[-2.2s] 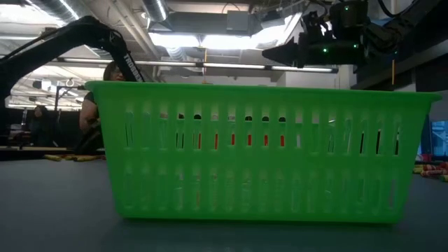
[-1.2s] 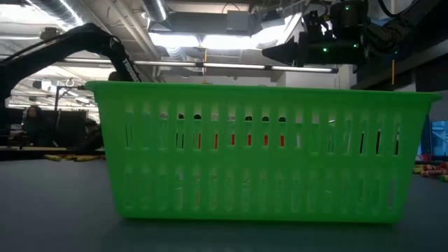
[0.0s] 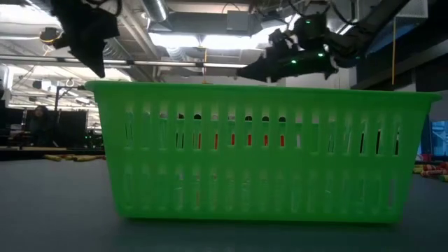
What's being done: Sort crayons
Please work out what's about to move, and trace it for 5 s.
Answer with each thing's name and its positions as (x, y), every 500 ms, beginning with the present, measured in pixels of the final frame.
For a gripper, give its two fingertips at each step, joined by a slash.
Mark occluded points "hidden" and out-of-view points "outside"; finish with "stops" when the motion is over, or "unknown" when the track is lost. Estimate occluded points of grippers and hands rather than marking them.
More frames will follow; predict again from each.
robot's left gripper: (104, 77)/(104, 77) (121, 79)/(121, 79) (125, 103)/(125, 103) (97, 132)/(97, 132) (80, 156)/(80, 157) (64, 158)/(64, 158) (60, 157)/(60, 157) (50, 155)/(50, 155) (58, 145)/(58, 145) (98, 119)/(99, 119) (99, 125)/(102, 128)
robot's right gripper: (235, 66)/(237, 68) (216, 78)/(218, 79) (221, 90)/(222, 90) (222, 94)/(224, 94) stops

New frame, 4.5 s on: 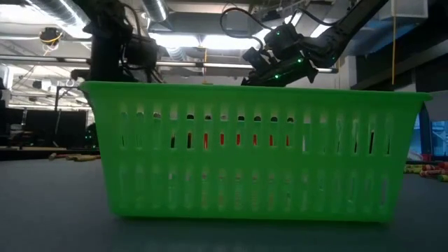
robot's left gripper: (98, 119)/(99, 119) (99, 125)/(102, 128) (90, 139)/(91, 141) (85, 151)/(85, 151) (90, 136)/(90, 136) (111, 127)/(111, 127) (150, 132)/(151, 132) (148, 142)/(152, 141) (136, 166)/(140, 166) (141, 163)/(141, 163) (202, 101)/(203, 100)
robot's right gripper: (223, 94)/(224, 94) (223, 95)/(224, 94) (223, 96)/(225, 96) (223, 96)/(225, 96) (223, 96)/(225, 96) (225, 100)/(226, 99) (233, 100)/(235, 99) (263, 112)/(263, 110) (264, 109)/(265, 109) (268, 112)/(268, 110) (288, 98)/(288, 98)

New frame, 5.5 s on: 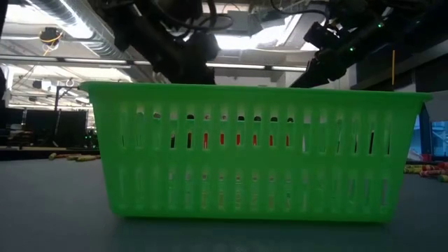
robot's left gripper: (227, 111)/(227, 111) (225, 117)/(227, 116) (209, 86)/(212, 85) (176, 112)/(179, 113) (160, 124)/(165, 124) (155, 140)/(158, 140) (153, 154)/(155, 154) (153, 160)/(154, 160) (159, 155)/(159, 155) (186, 125)/(186, 125) (233, 84)/(233, 83)
robot's right gripper: (289, 85)/(289, 85) (286, 80)/(286, 80) (285, 79)/(285, 79) (285, 78)/(284, 78) (283, 75)/(283, 76) stops

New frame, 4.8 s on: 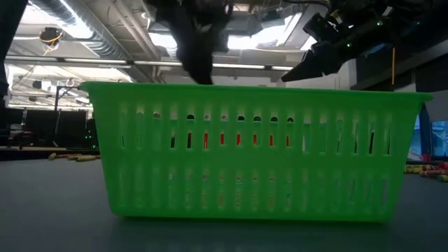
robot's left gripper: (214, 96)/(214, 96) (251, 79)/(251, 79) (242, 107)/(242, 106) (211, 92)/(212, 93) (170, 107)/(172, 109) (142, 126)/(143, 129) (140, 135)/(144, 136) (130, 151)/(135, 151) (126, 159)/(131, 160) (129, 158)/(129, 158) (155, 124)/(156, 124)

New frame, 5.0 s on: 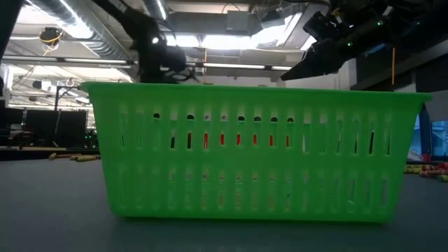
red crayon: hidden (213, 85) (228, 82) hidden hidden hidden hidden hidden hidden hidden hidden
robot's left gripper: (155, 124)/(156, 124) (195, 100)/(195, 99) (233, 76)/(234, 76) (245, 103)/(245, 103) (243, 108)/(245, 105) (204, 88)/(206, 88) (175, 102)/(177, 104) (168, 116)/(171, 117) (167, 147)/(167, 148) (168, 156)/(168, 156) (169, 156)/(169, 156)

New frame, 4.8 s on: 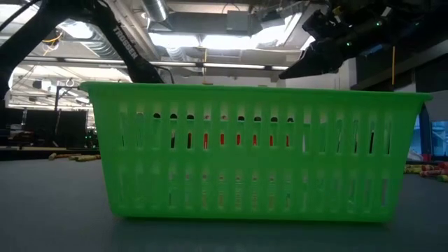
red crayon: hidden hidden hidden hidden (229, 80) (242, 81) hidden hidden hidden hidden hidden
robot's left gripper: (169, 156)/(169, 156) (165, 158)/(165, 158) (168, 152)/(168, 152) (200, 98)/(200, 98) (220, 75)/(220, 74) (228, 101)/(227, 100) (233, 114)/(233, 113) (222, 87)/(221, 87) (225, 45)/(225, 43) stops
robot's right gripper: (280, 71)/(279, 72) (270, 75)/(270, 76) (270, 75)/(270, 75) (271, 76)/(270, 76) (270, 75)/(270, 76) (271, 76)/(271, 78) (272, 76)/(271, 78) (336, 95)/(334, 99) (436, 90)/(426, 99) outside/(447, 125) outside/(433, 159)

